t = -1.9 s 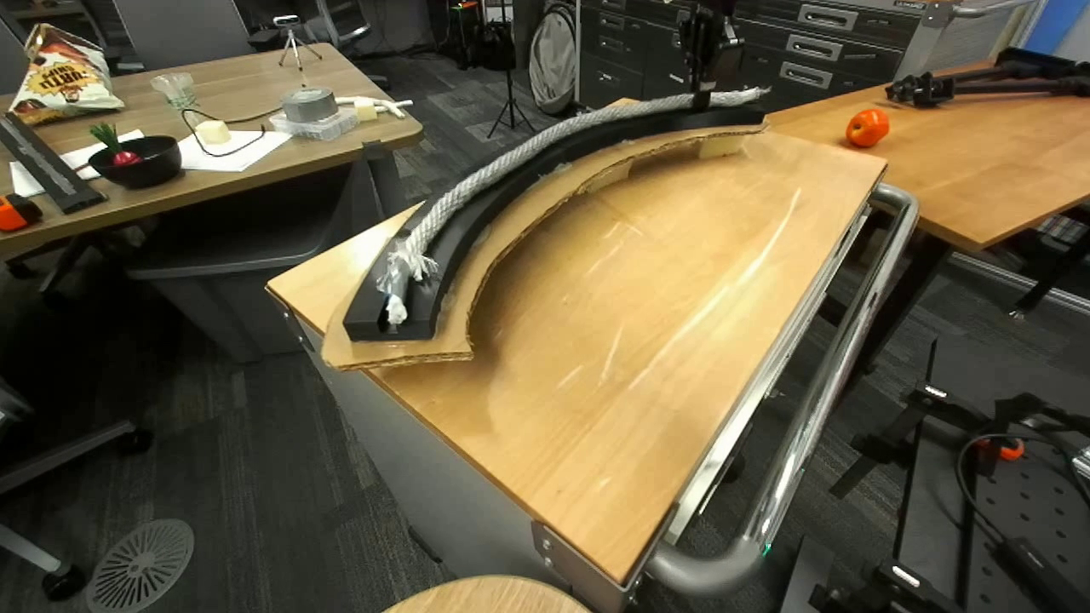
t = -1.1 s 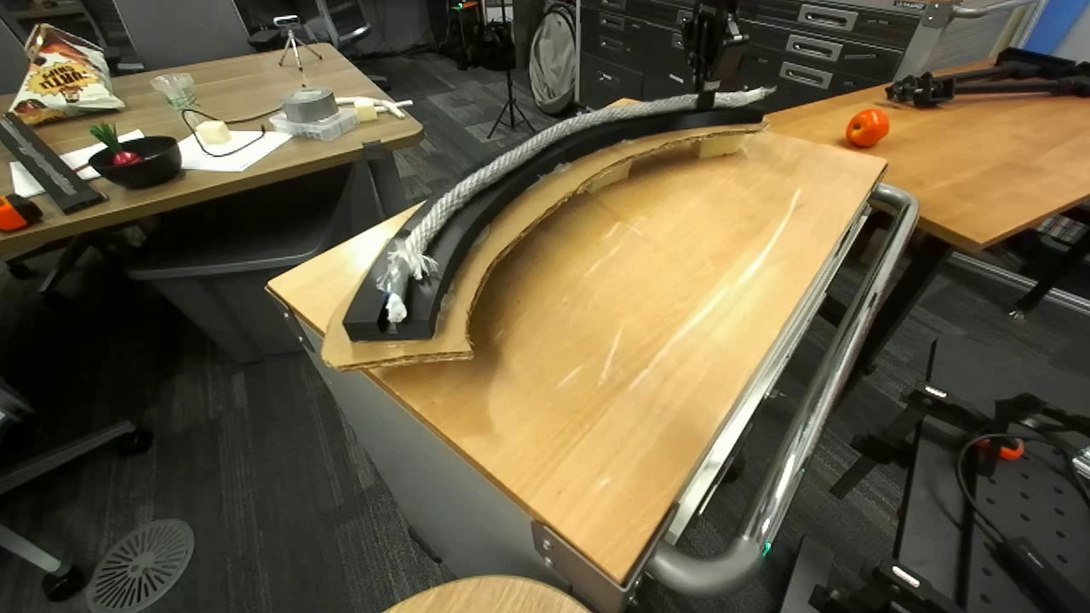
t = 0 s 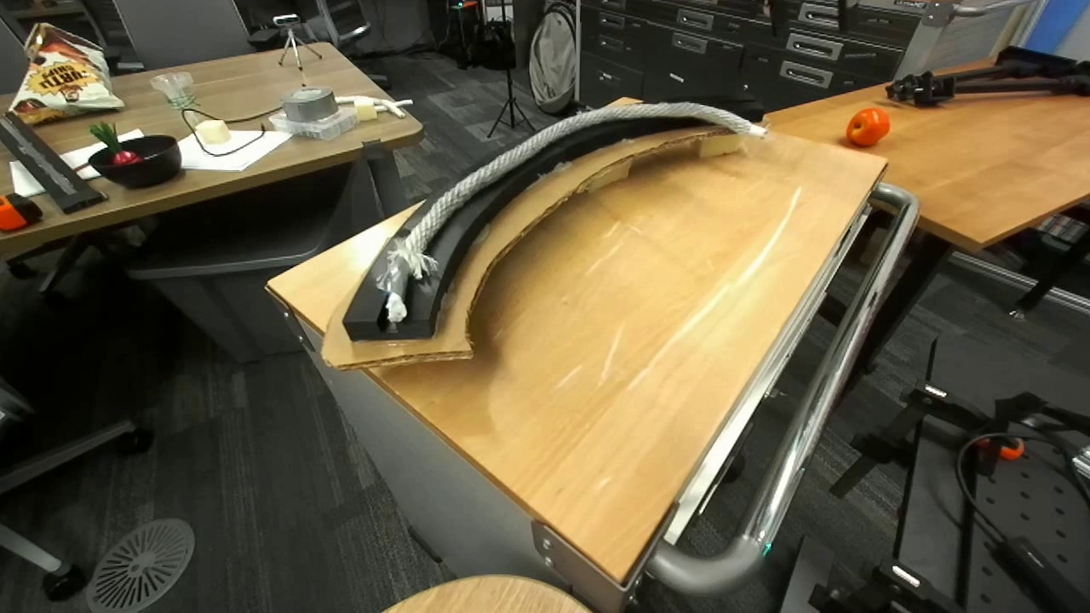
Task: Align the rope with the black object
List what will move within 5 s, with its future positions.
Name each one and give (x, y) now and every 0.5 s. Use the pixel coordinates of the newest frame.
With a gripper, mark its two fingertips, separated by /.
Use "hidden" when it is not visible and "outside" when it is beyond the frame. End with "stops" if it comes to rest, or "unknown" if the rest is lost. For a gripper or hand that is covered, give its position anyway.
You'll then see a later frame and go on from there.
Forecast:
gripper: (844, 34)/(783, 38) outside outside (888, 48)/(841, 36) (853, 45)/(820, 21) (795, 48)/(770, 20) (764, 65)/(763, 31) (727, 58)/(729, 17) (714, 69)/(709, 29) (704, 97)/(688, 66) (709, 110)/(689, 79)

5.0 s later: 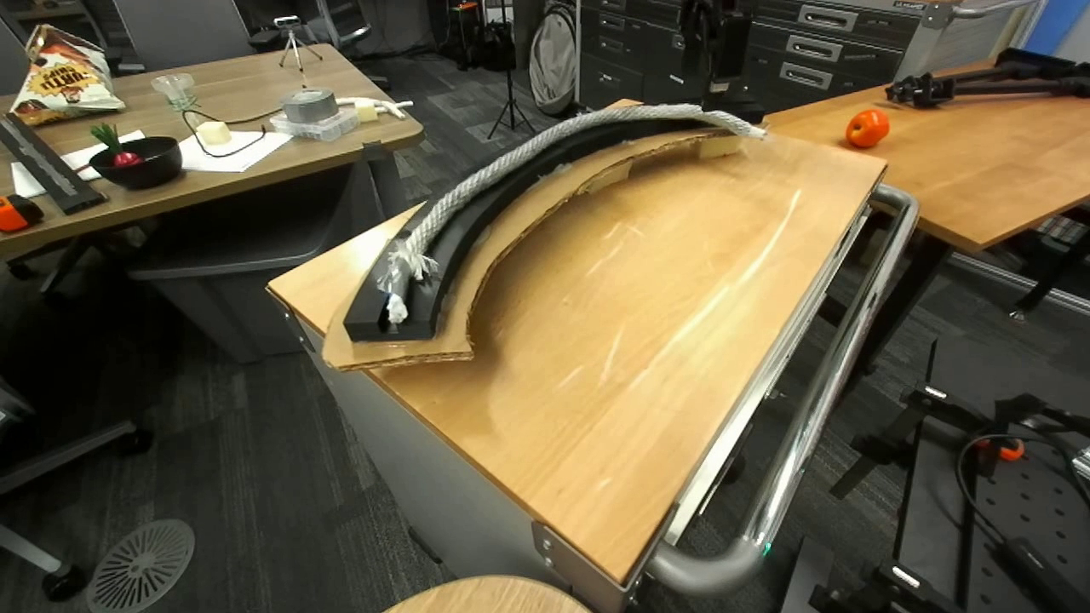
gripper: (709, 110)/(689, 79) (701, 129)/(681, 99) (701, 130)/(686, 108) (690, 126)/(682, 114) (687, 115)/(684, 111) (687, 79)/(683, 75) (687, 84)/(682, 81) (690, 104)/(685, 101) stops

